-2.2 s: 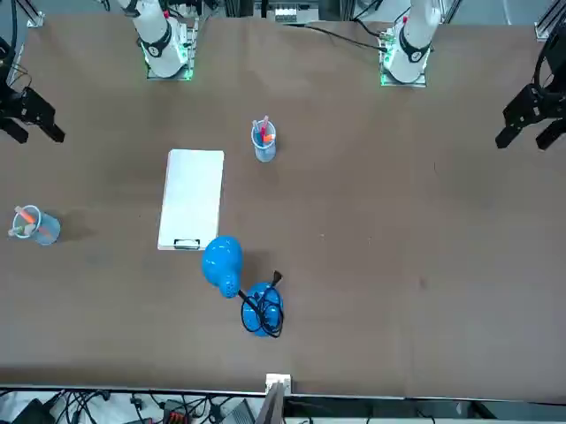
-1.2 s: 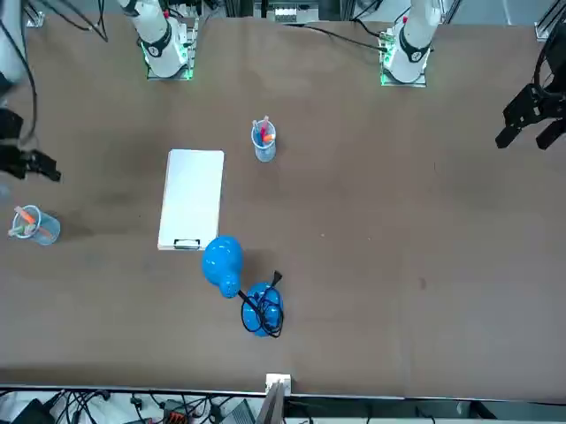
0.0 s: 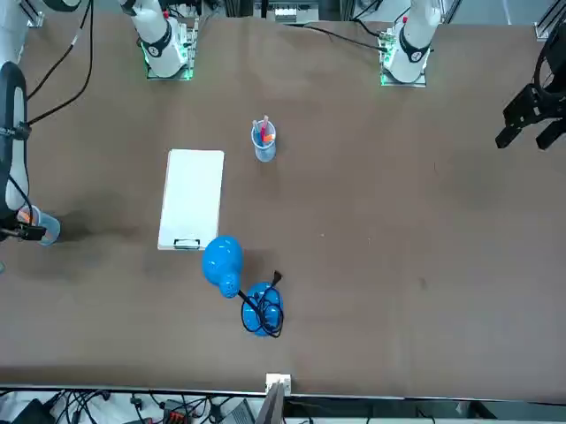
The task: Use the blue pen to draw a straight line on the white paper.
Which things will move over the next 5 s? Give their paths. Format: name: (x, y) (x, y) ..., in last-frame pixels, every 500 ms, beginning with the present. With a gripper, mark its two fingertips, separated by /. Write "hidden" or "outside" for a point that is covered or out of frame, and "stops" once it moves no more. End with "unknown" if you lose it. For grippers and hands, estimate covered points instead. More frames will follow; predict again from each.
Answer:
blue pen: (34, 233) (34, 233) (34, 233) (34, 233) (34, 233) (34, 233) (34, 233) (35, 233) (35, 232) (31, 229) (15, 221)
left gripper: (45, 233)/(19, 235) (45, 237)/(23, 240) (44, 235)/(25, 240) (44, 233)/(27, 239) (44, 231)/(28, 239) (42, 230)/(28, 239) (40, 229)/(28, 239) (37, 229)/(27, 238) (35, 229)/(28, 236) (33, 230)/(29, 235) outside

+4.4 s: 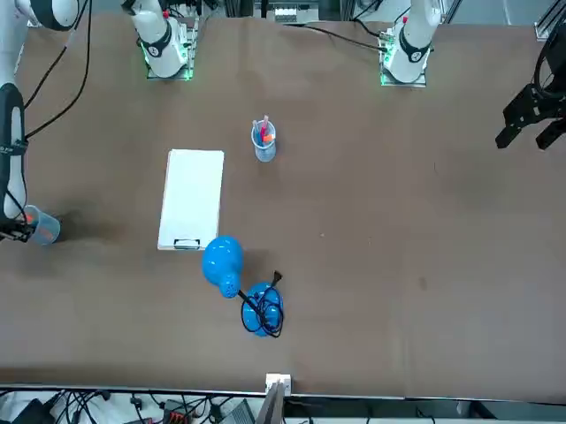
blue pen: (35, 231) (19, 223) (3, 215) (48, 194) (114, 186) (153, 183) (161, 188) (169, 193) (176, 193) (184, 192) (192, 191)
left gripper: (33, 230)/(29, 235) outside outside (40, 192)/(38, 197) (113, 184)/(111, 189) (153, 178)/(149, 182) (162, 184)/(158, 187) (172, 189)/(167, 191) (179, 189)/(174, 192) (187, 188)/(181, 190) (195, 187)/(189, 189)

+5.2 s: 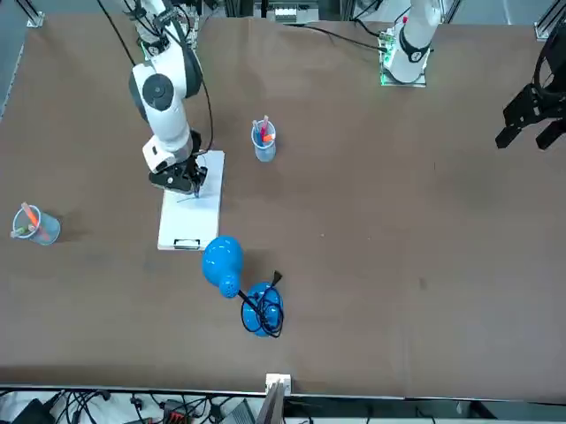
blue pen: (195, 190) (205, 189) (206, 182) (191, 168) (146, 169) (94, 174) (62, 186) (29, 198) (7, 207) (15, 210) (23, 213)
left gripper: (199, 186)/(193, 189) (207, 185)/(202, 188) (209, 179)/(204, 182) (194, 165)/(188, 169) (149, 166)/(144, 170) (94, 171)/(92, 178) (60, 182)/(59, 188) (27, 193)/(25, 199) (3, 202)/(2, 208) (10, 205)/(8, 211) (16, 209)/(14, 213)

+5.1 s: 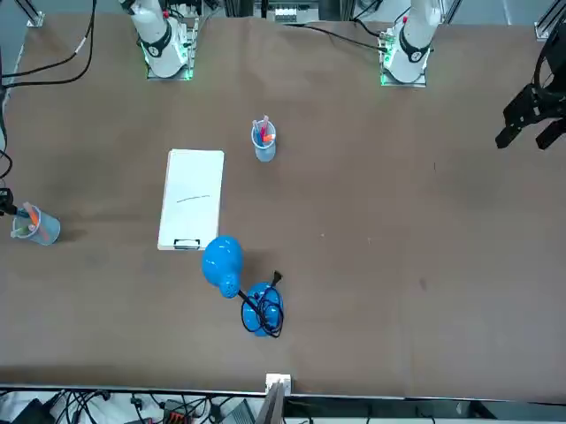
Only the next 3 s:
blue pen: (25, 214) (27, 216) (29, 219) (33, 225) stops
left gripper: (18, 209)/(15, 214) (20, 211)/(17, 216) (17, 210)/(13, 215) (10, 207)/(4, 212) (11, 197)/(0, 201) (28, 171)/(0, 175) (40, 154)/(1, 159)

